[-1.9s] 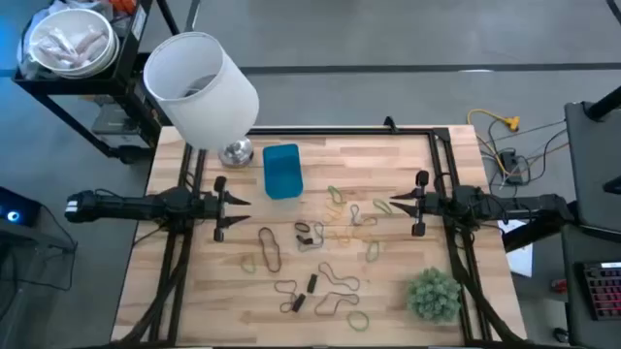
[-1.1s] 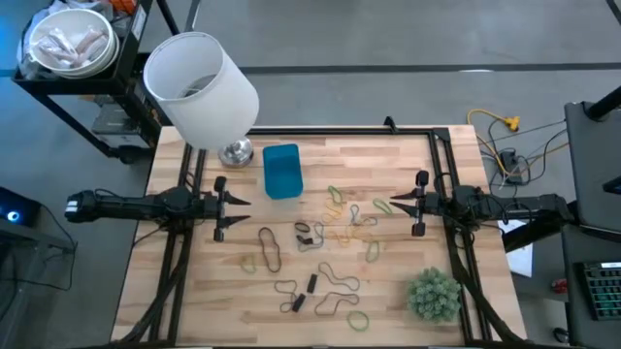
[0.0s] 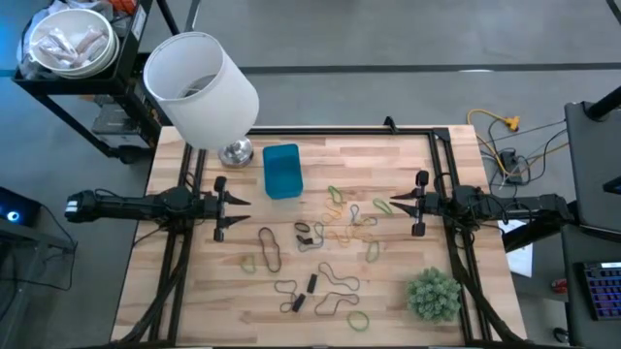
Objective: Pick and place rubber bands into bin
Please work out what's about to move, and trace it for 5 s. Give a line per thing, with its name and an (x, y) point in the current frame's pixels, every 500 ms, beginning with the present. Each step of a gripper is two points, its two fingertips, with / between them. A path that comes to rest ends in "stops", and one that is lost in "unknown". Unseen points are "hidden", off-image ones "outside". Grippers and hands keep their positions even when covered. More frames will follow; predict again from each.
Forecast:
robot's left gripper: (251, 206)/(251, 217) (251, 206)/(251, 217) (251, 206)/(251, 217) (246, 198)/(247, 209) (228, 185)/(225, 196) (229, 179)/(229, 190) (248, 199)/(246, 211) (276, 217)/(274, 228) (269, 218)/(268, 229) (269, 223)/(268, 232) (267, 230)/(267, 231)
robot's right gripper: (389, 202)/(390, 199) (389, 202)/(390, 199) (389, 202)/(390, 199) (390, 201)/(389, 199) (395, 193)/(395, 190) (405, 191)/(405, 187) (372, 198)/(372, 194) (376, 201)/(376, 197) (366, 207)/(366, 203) stops

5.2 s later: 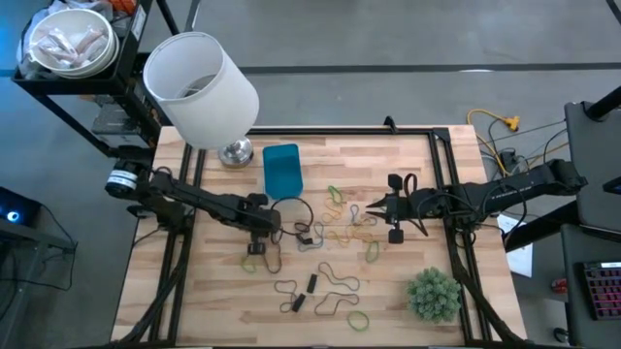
large black rubber band: (271, 249) (278, 211) (279, 199) (281, 186) (282, 176) stops
narrow green rubber band: (382, 207) (382, 207) (382, 207) (382, 207) (382, 207) (382, 207) (382, 206) (382, 206) (381, 206) hidden (337, 185)
robot's left gripper: (269, 227)/(269, 227) (285, 182)/(285, 182) (281, 150)/(281, 150) (287, 161)/(287, 162) (285, 159)/(287, 168) (276, 183)/(279, 193) (276, 213)/(276, 223) (272, 217)/(272, 227) (272, 217)/(272, 227) (270, 217)/(271, 227) (266, 217)/(267, 227)
robot's right gripper: (366, 211)/(366, 208) (366, 212)/(366, 208) (366, 212)/(366, 209) (367, 212)/(367, 209) (367, 213)/(367, 209) (372, 215)/(372, 211) (380, 200)/(381, 195) (380, 206)/(381, 198) (379, 204)/(381, 199) (375, 198)/(375, 198) (334, 179)/(334, 179)

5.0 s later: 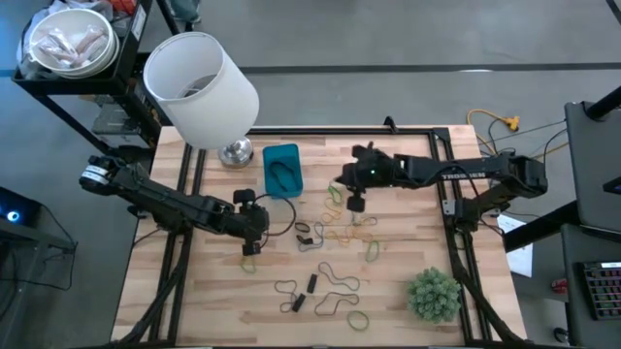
narrow green rubber band: (337, 185) (313, 180) (289, 175) (283, 179) (283, 179) (283, 179) (283, 179) (283, 179) hidden hidden hidden
robot's left gripper: (266, 217)/(267, 227) (265, 217)/(267, 228) (264, 219)/(265, 229) (262, 220)/(264, 230) (252, 239)/(252, 249) (247, 246)/(248, 255) (246, 250)/(247, 258) (251, 250)/(251, 250) (276, 220)/(276, 220) (277, 165)/(277, 165) (281, 158)/(281, 158)
robot's right gripper: (334, 179)/(334, 179) (297, 168)/(297, 168) (286, 170)/(286, 169) (287, 172)/(288, 163) (317, 198)/(315, 186) (354, 211)/(351, 199) (379, 204)/(379, 194) (377, 203)/(377, 195) (371, 203)/(371, 197) stops

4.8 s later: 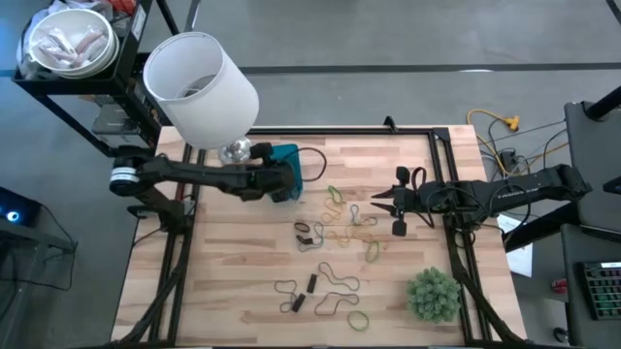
small green rubber band: (335, 195) (335, 195) (335, 195) (335, 195) (335, 195) hidden hidden hidden hidden (313, 181) (289, 174)
robot's left gripper: (281, 162)/(281, 162) (283, 161)/(283, 161) (276, 161)/(278, 166) (269, 178)/(271, 184) (263, 184)/(265, 190) (258, 181)/(261, 187) stops
robot's right gripper: (371, 203)/(371, 198) (370, 203)/(371, 198) (369, 208)/(369, 203) (356, 208)/(357, 205) (338, 209)/(338, 205) (337, 204)/(338, 199) (335, 204)/(335, 201) (336, 204)/(336, 202) (335, 200)/(335, 200) (316, 185)/(316, 185) (289, 170)/(289, 170)

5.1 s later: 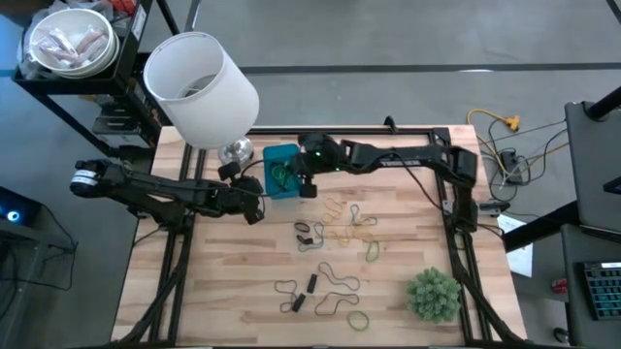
small black rubber band: (302, 227) (302, 227) (302, 227) (302, 227) (302, 227) (302, 227) (302, 227) (303, 214) (294, 192) hidden hidden
robot's left gripper: (258, 182)/(261, 188) (257, 182)/(260, 188) (257, 183)/(260, 189) (276, 208)/(277, 215) (294, 224)/(292, 230) (300, 226)/(298, 232) (300, 224)/(298, 229) (301, 215)/(301, 215) (291, 182)/(291, 182) (283, 167)/(283, 167) (283, 167)/(284, 172)
robot's right gripper: (286, 168)/(286, 168) (285, 161)/(285, 160) (287, 166)/(287, 158) (322, 210)/(319, 202) (346, 230)/(343, 223) (360, 228)/(359, 221) (364, 230)/(363, 224) (365, 226)/(365, 221) (362, 226)/(361, 222) stops

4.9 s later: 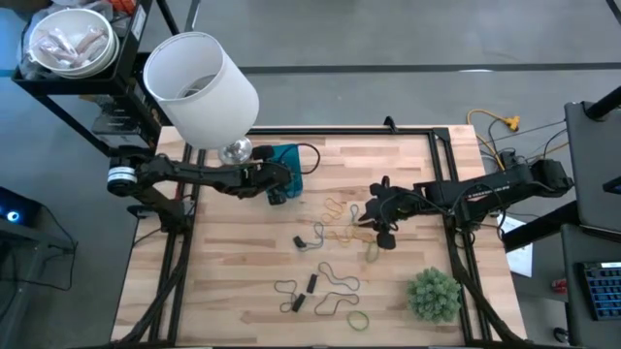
oval green rubber band: (373, 251) (373, 251) (373, 251) (373, 251) (373, 251) (372, 251) (371, 251) (360, 246) (335, 221) (301, 187) (286, 178)
robot's left gripper: (282, 165)/(283, 170) (283, 181)/(284, 187) (283, 186)/(285, 192) (283, 186)/(284, 192) (283, 186)/(285, 192) (283, 186)/(285, 192) (283, 186)/(284, 192) (283, 187)/(284, 193) (283, 190)/(284, 196) (277, 207)/(278, 213) (265, 225)/(265, 231)
robot's right gripper: (359, 226)/(358, 222) (362, 223)/(362, 219) (370, 231)/(370, 228) (375, 239)/(375, 236) (375, 241)/(375, 238) (374, 242)/(374, 239) (371, 243)/(371, 242) (364, 240)/(364, 240) (336, 213)/(336, 213) (302, 178)/(302, 178) (287, 166)/(287, 166)

